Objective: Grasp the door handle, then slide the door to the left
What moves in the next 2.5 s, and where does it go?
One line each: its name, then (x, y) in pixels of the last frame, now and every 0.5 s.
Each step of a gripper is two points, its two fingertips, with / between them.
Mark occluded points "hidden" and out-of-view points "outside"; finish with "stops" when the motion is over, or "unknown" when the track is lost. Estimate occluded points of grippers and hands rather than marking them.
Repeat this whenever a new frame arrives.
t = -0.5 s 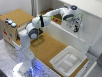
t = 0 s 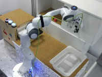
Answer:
white sliding cabinet door: (79, 23) (79, 23) (79, 23) (78, 23) (76, 21) (72, 20)
gripper: (79, 27)/(73, 24) (78, 27)/(75, 25) (77, 27)/(76, 26) (76, 26)/(74, 25) (73, 25)/(72, 24) (69, 23)/(68, 22)

